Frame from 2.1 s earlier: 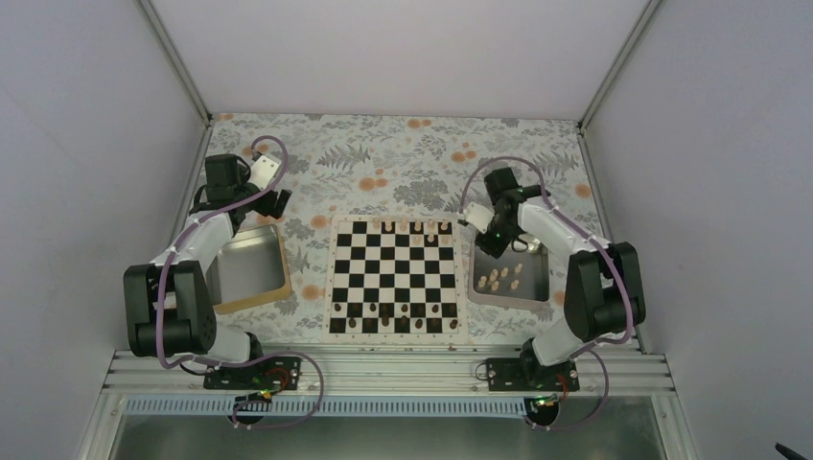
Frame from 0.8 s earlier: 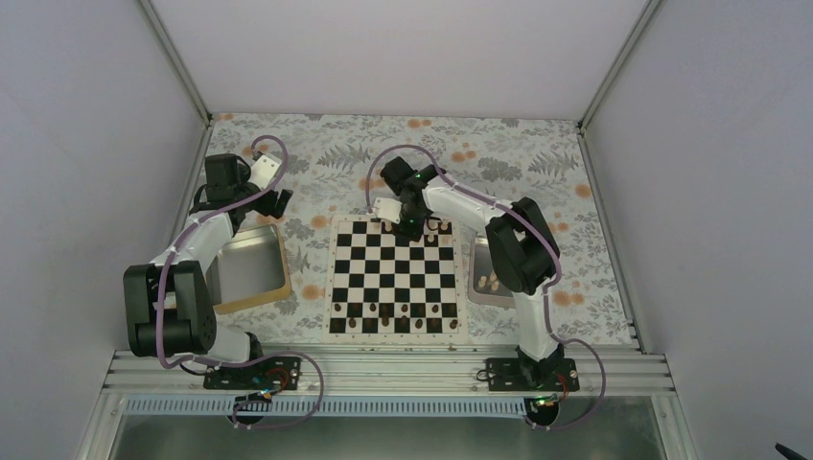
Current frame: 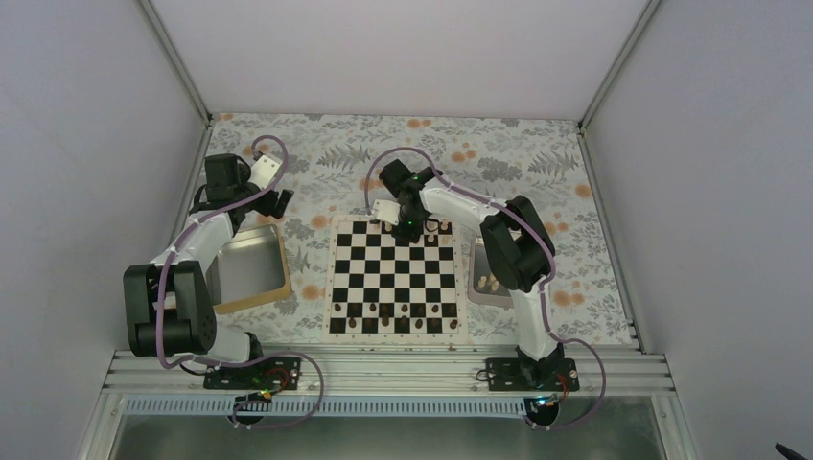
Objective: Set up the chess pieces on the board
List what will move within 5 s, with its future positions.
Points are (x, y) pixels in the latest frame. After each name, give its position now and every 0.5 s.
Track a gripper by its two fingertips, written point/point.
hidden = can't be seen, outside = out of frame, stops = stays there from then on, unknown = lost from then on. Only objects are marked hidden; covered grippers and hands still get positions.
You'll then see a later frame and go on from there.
robot's right gripper: (402, 239)/(403, 235) (400, 241)/(402, 235) (414, 220)/(418, 207) (489, 256)/(498, 241) (493, 276)/(501, 263) (491, 277)/(496, 269) (493, 263)/(494, 261) (460, 219)/(461, 217) (384, 228)/(385, 226) (365, 234)/(365, 231) (360, 235)/(360, 232)

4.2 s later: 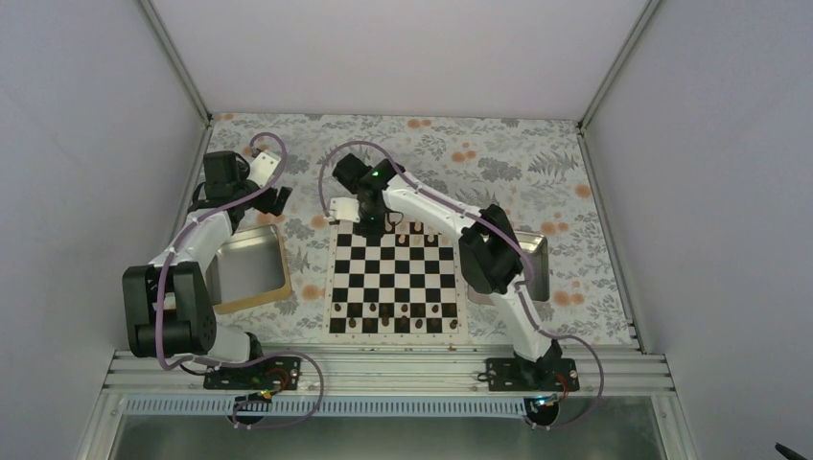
robot's left gripper: (259, 171)/(291, 190) (261, 171)/(293, 191) (264, 173)/(294, 192) (276, 175)/(304, 197) (344, 190)/(355, 225) (363, 218)/(366, 241) (367, 223)/(369, 239) (364, 226)/(365, 237) (363, 229)/(364, 235) (362, 229)/(363, 234) (365, 219)/(366, 223)
robot's right gripper: (367, 230)/(368, 228) (362, 235)/(363, 232) (359, 237)/(359, 228) (364, 216)/(367, 195) (455, 202)/(475, 176) (458, 198)/(477, 176) (459, 197)/(475, 178) stops

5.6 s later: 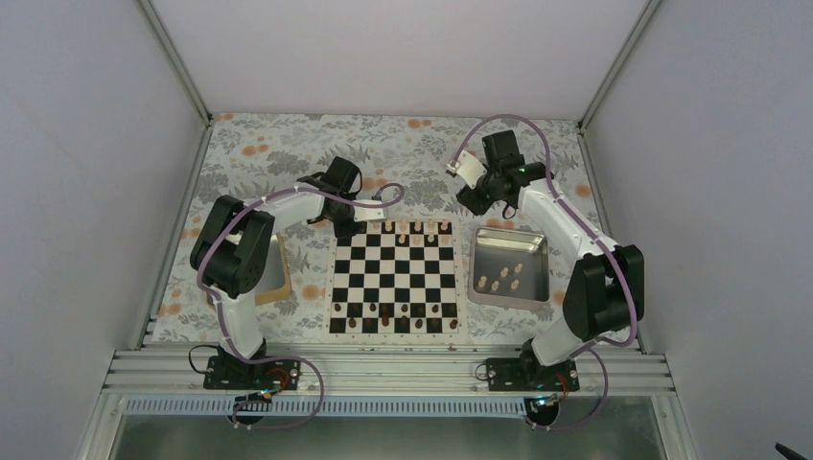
robot's left gripper: (362, 224)/(363, 229) (360, 222)/(361, 232) (380, 165)/(382, 190) (473, 215)/(461, 248) (511, 237)/(496, 265) (501, 266)/(488, 287) (494, 273)/(482, 290) (498, 270)/(485, 288) (503, 268)/(493, 294) (490, 264)/(484, 285) (485, 269)/(479, 287)
robot's right gripper: (460, 200)/(473, 185) (460, 201)/(473, 185) (506, 189)/(539, 169) (533, 196)/(570, 182) (528, 200)/(564, 187) (528, 202)/(564, 189) (527, 202)/(563, 189) (525, 203)/(561, 190) stops

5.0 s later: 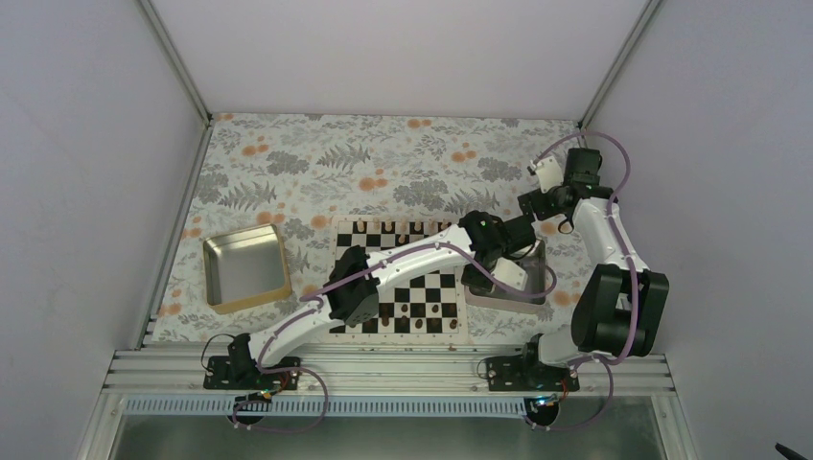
robot's left gripper: (485, 269)/(479, 287) (484, 271)/(478, 288) (482, 271)/(477, 285) (483, 274)/(478, 285) (481, 279)/(478, 285) (480, 282)/(479, 284) (483, 269)/(483, 271) (453, 205)/(452, 208) (349, 199)/(349, 202) (345, 210)/(346, 212) (348, 219)/(349, 221)

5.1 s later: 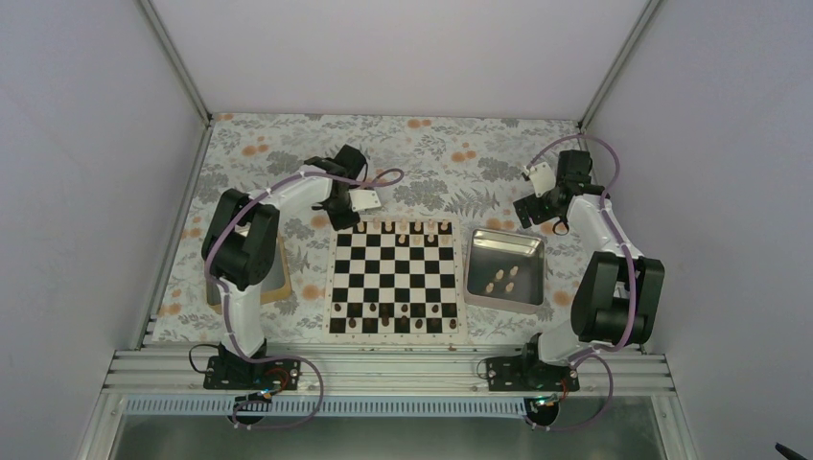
robot's left gripper: (348, 221)/(349, 223) (347, 223)/(348, 226) (344, 219)/(348, 230) (407, 176)/(409, 194) (484, 239)/(480, 261) (494, 264)/(488, 285) (496, 269)/(491, 288) (494, 274)/(490, 289) (495, 278)/(491, 292) (495, 283)/(492, 292) (492, 288)/(491, 291)
robot's right gripper: (517, 212)/(550, 199) (517, 212)/(550, 199) (517, 212)/(551, 199) (520, 212)/(554, 198) (542, 213)/(579, 205) stops

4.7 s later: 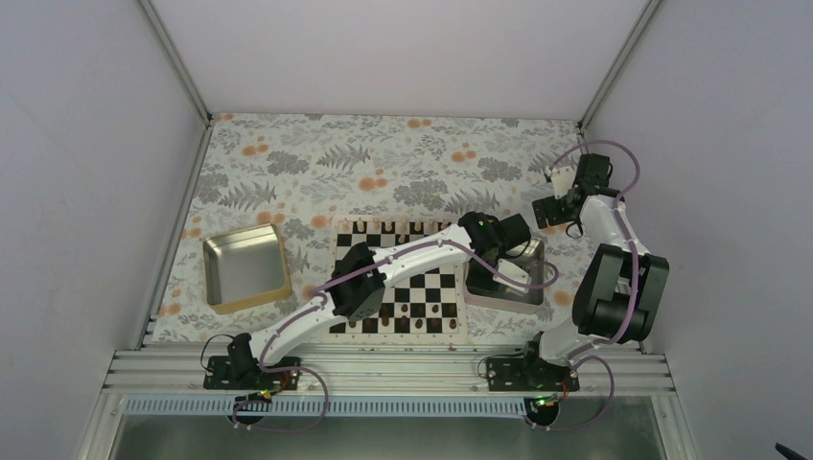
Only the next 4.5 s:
robot's left gripper: (493, 286)/(490, 293) (491, 288)/(491, 290) (488, 264)/(487, 265) (406, 218)/(406, 220) (348, 234)/(348, 236) (349, 231)/(349, 232) (346, 234)/(346, 236) (346, 236)/(347, 240) (345, 220)/(348, 231) (430, 173)/(432, 191)

